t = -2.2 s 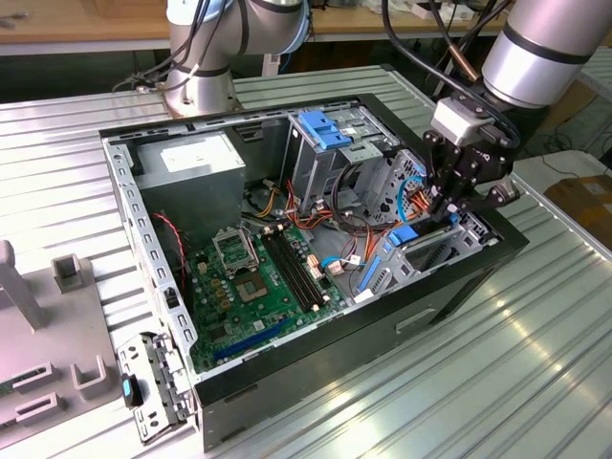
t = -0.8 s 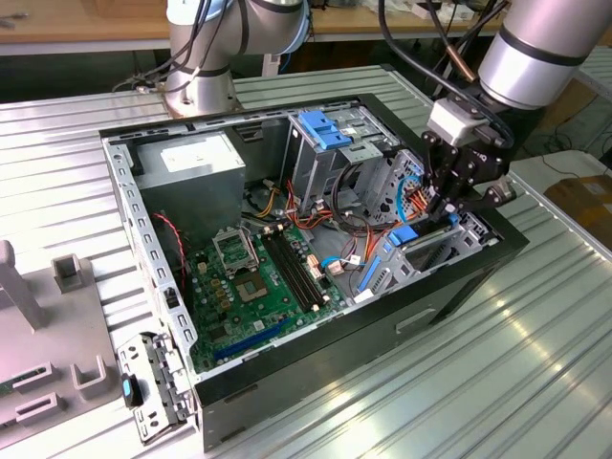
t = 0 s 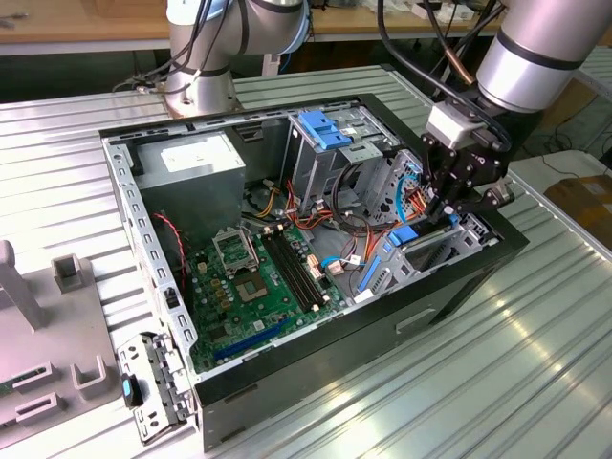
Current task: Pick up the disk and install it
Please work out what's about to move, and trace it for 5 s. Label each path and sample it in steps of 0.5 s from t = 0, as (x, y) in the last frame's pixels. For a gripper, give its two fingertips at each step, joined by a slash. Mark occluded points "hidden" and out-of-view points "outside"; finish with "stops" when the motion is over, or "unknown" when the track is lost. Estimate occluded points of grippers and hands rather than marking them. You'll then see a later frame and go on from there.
gripper: (435, 213)/(439, 217) (437, 205)/(445, 213) (441, 209)/(441, 209) (441, 208)/(441, 209) (441, 208)/(441, 209) (447, 199)/(447, 199) (451, 185)/(452, 185) (445, 177)/(445, 177) (439, 170)/(439, 171) (434, 174)/(435, 175) (427, 174)/(438, 184)

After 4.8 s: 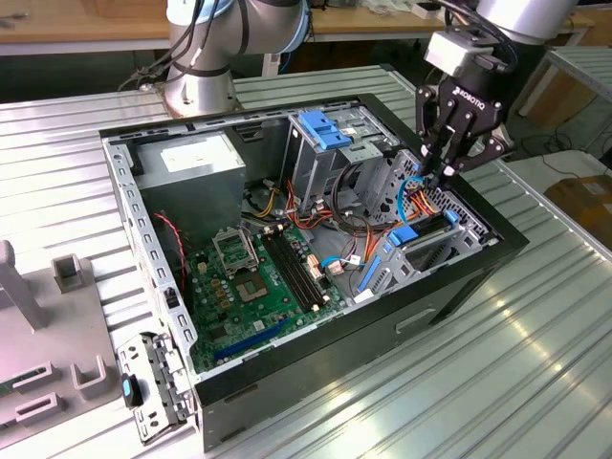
gripper: (429, 175)/(437, 182) (431, 178)/(434, 180) (432, 179)/(432, 179) (430, 177)/(434, 181) (428, 181)/(435, 187) (433, 188)/(436, 191) (433, 203)/(436, 207) (431, 206)/(434, 209) stops

